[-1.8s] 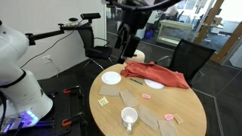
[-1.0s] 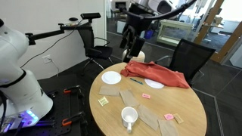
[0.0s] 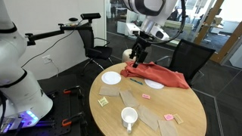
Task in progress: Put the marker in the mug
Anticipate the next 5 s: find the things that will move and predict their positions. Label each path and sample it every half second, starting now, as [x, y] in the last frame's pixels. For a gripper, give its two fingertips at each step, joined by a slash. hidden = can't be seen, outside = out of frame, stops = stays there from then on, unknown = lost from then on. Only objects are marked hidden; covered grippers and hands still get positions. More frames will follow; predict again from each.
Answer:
gripper: [135, 67]/[131, 59] [140, 68]/[138, 62] [140, 72]/[139, 65] [139, 74]/[140, 68] [137, 77]/[139, 72] [137, 78]/[138, 72] [136, 80]/[137, 74] [137, 82]/[139, 77] [139, 84]/[141, 79] [140, 85]/[142, 79] [141, 85]/[142, 81]

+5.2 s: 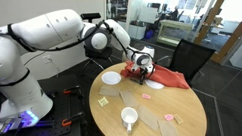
teal marker: [137, 81] [138, 80] [139, 79] [138, 80] [135, 81] [133, 83] [139, 87] [143, 91] [141, 94] [137, 96] [131, 99]
gripper: [141, 84]/[142, 82] [142, 83]/[142, 82] [144, 81]/[145, 80] [144, 83]/[144, 82] [138, 86]/[139, 85] [138, 87]/[139, 86] [143, 89]/[145, 89] [145, 92]/[147, 92] [141, 95]/[144, 95] [134, 93]/[137, 94] [129, 95]/[132, 96]

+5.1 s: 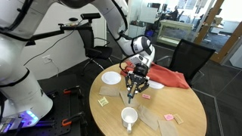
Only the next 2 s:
teal marker: [130, 99] [131, 104] [130, 108] [131, 114] [133, 117]
gripper: [129, 96]/[132, 98] [130, 103]/[133, 105] [130, 107]/[133, 109] [128, 110]/[134, 113] [127, 105]/[141, 112]

